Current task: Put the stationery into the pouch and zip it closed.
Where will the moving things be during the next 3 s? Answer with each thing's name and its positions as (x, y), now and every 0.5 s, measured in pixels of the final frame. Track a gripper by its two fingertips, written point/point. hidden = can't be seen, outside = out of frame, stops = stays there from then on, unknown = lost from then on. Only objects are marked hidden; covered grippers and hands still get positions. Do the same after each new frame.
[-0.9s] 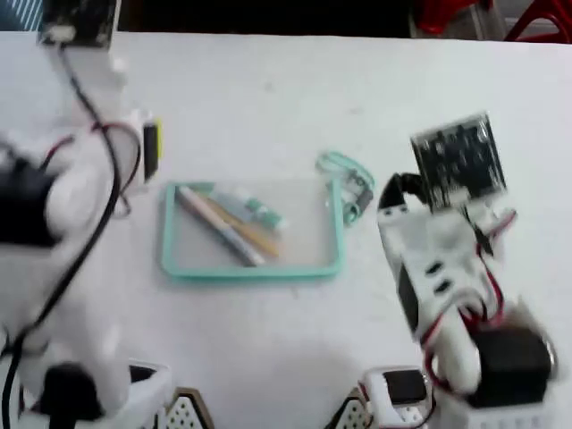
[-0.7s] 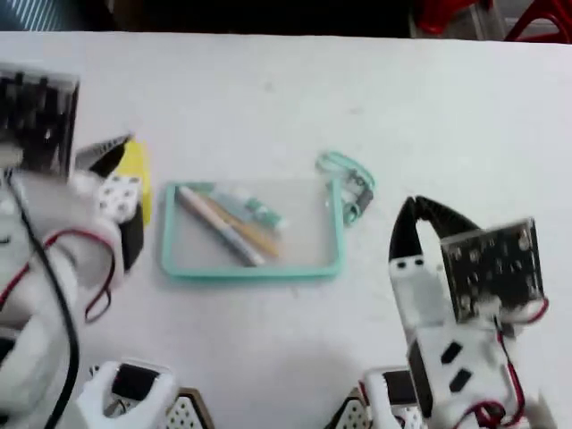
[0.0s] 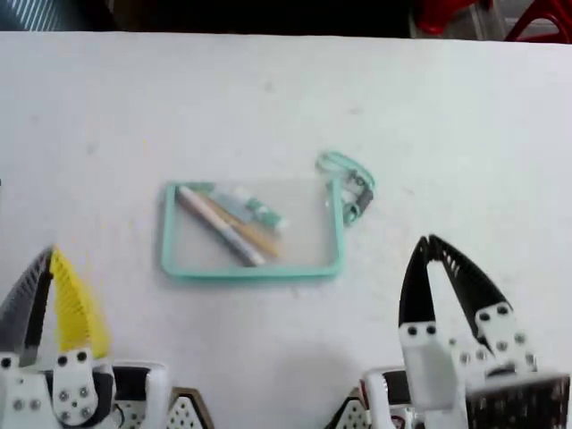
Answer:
left gripper: (51, 247)/(55, 248) (64, 239)/(67, 243) (125, 173)/(129, 175) (149, 199)/(153, 200) (155, 229)/(158, 231) (158, 261)/(161, 263) (156, 261)/(159, 263)
right gripper: (424, 237)/(431, 235) (434, 258)/(442, 257) (382, 181)/(389, 181) (362, 217)/(367, 217) (356, 252)/(361, 251) (357, 279)/(362, 277) (357, 279)/(362, 277)

